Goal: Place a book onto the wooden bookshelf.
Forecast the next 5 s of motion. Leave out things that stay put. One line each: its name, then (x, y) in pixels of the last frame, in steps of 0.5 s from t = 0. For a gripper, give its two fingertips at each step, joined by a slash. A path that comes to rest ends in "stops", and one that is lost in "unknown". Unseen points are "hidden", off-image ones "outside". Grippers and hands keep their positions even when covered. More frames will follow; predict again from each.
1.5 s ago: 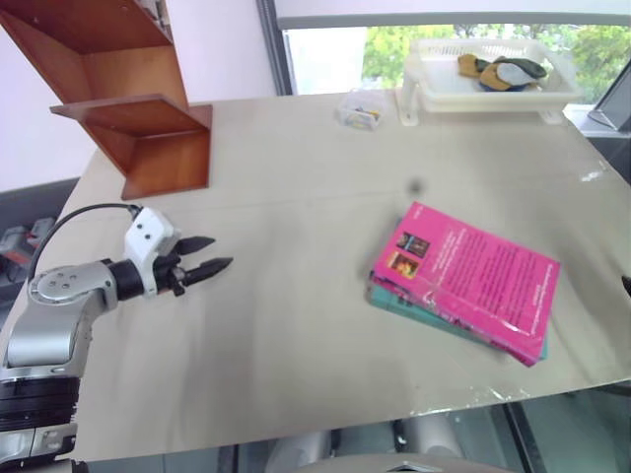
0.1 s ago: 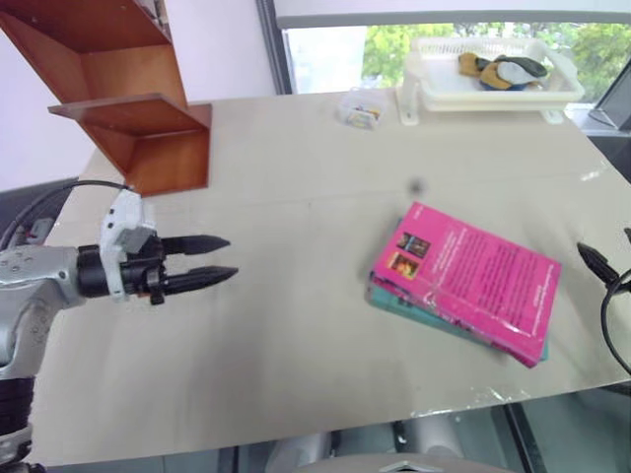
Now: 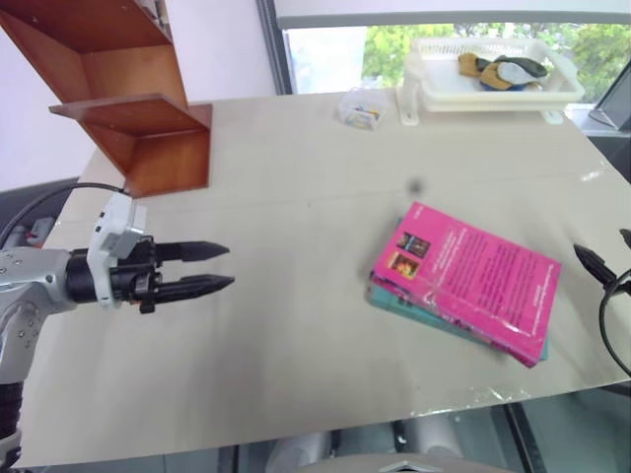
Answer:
pink book: (468, 279) (451, 282) (435, 284) (419, 288) (415, 292) (412, 296) (412, 296) (415, 296) (422, 296) (428, 295) (436, 291)
left gripper: (230, 250)/(235, 279) (229, 246)/(234, 276) (229, 243)/(233, 274) (229, 239)/(232, 272) (229, 239)/(232, 272) (230, 240)/(233, 273) (255, 258)/(259, 282) (314, 290)/(318, 300) (358, 314)/(363, 317) (379, 320)/(384, 320) (396, 320)/(400, 316)
right gripper: (574, 244)/(619, 230) (552, 265)/(589, 244) (530, 285)/(559, 259) (511, 302)/(533, 270) (498, 314)/(519, 281) (488, 323)/(507, 290) (534, 314)/(552, 276) (570, 309)/(581, 259) (571, 316)/(580, 261) (587, 318)/(598, 264) (604, 321)/(617, 265)

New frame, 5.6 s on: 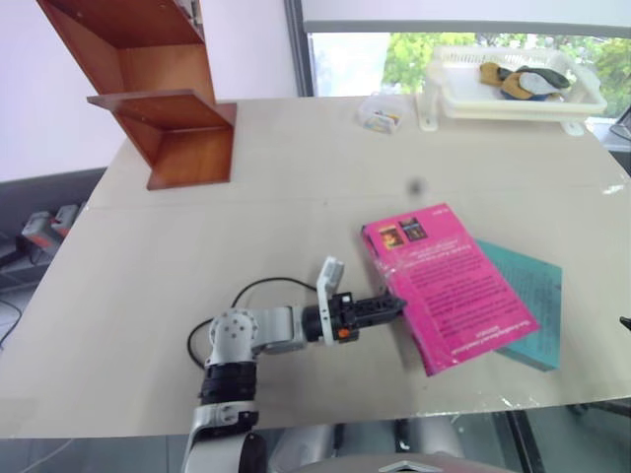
pink book: (444, 285) (439, 283) (382, 183) (332, 81) (309, 27) (252, 31) (190, 51) (160, 65) (145, 66) (141, 65) (136, 67)
left gripper: (402, 309)/(407, 303) (394, 305)/(398, 301) (342, 225)/(348, 223) (296, 134)/(302, 138) (263, 59)/(269, 69) (204, 29)/(207, 49) (154, 43)/(156, 64) (130, 57)/(131, 79) (115, 55)/(116, 84) (109, 44)/(111, 90) (96, 39)/(99, 96)
right gripper: (619, 319)/(629, 264) (615, 317)/(629, 263) (621, 263)/(629, 218) (627, 213)/(629, 177) outside outside outside outside outside outside outside

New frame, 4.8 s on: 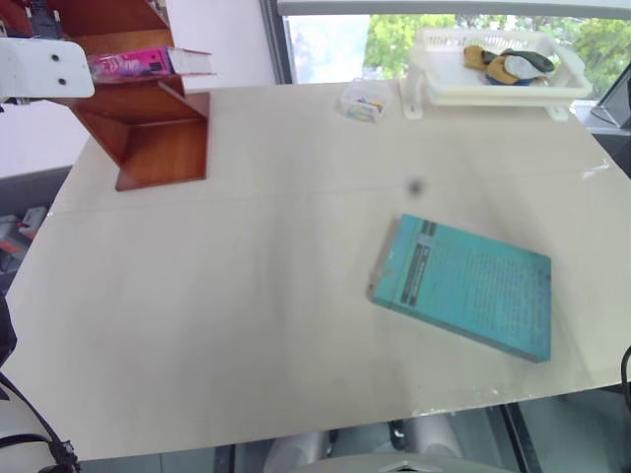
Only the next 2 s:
pink book: (137, 65) (135, 71) (133, 74) (133, 77) (142, 82)
left gripper: (104, 38)/(106, 95) (85, 41)/(88, 99) (118, 87)/(130, 140) (165, 143)/(187, 190) (209, 210)/(238, 245)

